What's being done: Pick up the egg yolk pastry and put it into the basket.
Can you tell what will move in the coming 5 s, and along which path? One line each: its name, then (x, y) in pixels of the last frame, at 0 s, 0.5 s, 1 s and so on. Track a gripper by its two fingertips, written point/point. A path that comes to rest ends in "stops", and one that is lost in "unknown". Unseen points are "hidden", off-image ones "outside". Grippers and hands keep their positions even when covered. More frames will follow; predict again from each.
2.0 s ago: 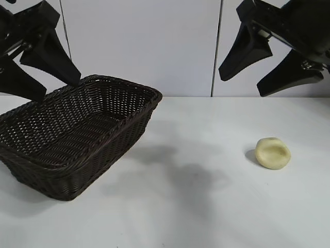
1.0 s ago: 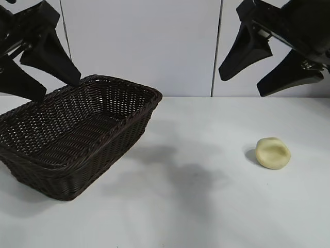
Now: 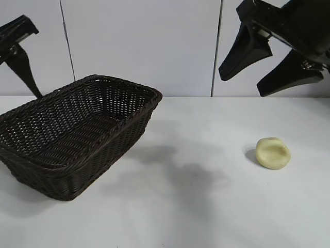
dark brown wicker basket: (76, 135) (76, 135) (76, 135) (77, 135) (80, 134) (83, 133) (91, 128) (110, 107) (104, 107) (116, 108) (130, 125)
left gripper: (41, 98)/(0, 123) (22, 106)/(0, 130) (24, 125)/(0, 149) (38, 152)/(2, 178) (33, 157)/(19, 173) (32, 157)/(24, 172) (34, 140)/(26, 154) (44, 117)/(36, 129) (25, 118)/(15, 127) (41, 109)/(30, 115) (62, 123)/(53, 127)

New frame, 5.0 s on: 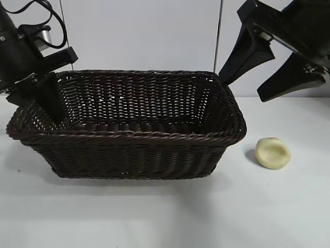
dark brown wicker basket: (129, 125) (140, 136) (139, 139) (139, 143) stops
left gripper: (61, 122)/(52, 127) (74, 133)/(64, 137) (76, 136)/(66, 139) (76, 141)/(66, 144) (76, 136)/(61, 139) (74, 111)/(49, 115) (64, 94)/(31, 97) (27, 92)/(0, 93) (11, 90)/(0, 90) outside outside

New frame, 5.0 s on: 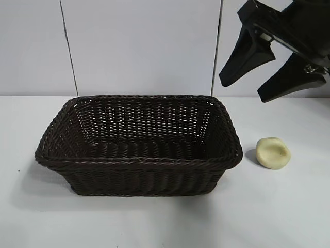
pale yellow egg yolk pastry: (273, 153) (273, 153) (273, 153) (273, 153) (273, 153) (273, 153) (273, 153) (272, 153) (276, 151) (278, 102) (229, 86)
right gripper: (223, 85)/(261, 100) (223, 86)/(262, 102) (223, 87)/(262, 103) (226, 89)/(266, 105) (281, 107)/(325, 112) (290, 118)/(328, 124) (273, 137)/(312, 145) (268, 151)/(304, 159) (281, 149)/(295, 150) (282, 99)/(294, 97) (232, 81)/(244, 80)

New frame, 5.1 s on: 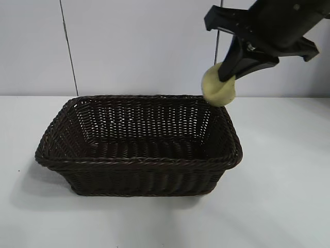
pale yellow egg yolk pastry: (219, 85) (159, 98) (152, 138) (152, 150) stops
right gripper: (222, 80)/(235, 79) (162, 94)/(175, 92) (153, 137)/(165, 135) (145, 139)/(164, 138) (131, 118)/(161, 118) (148, 99)/(184, 98) (201, 98)/(238, 95) (278, 87)/(316, 87) (311, 87)/(329, 87) (298, 80)/(329, 81) (326, 82)/(329, 83)

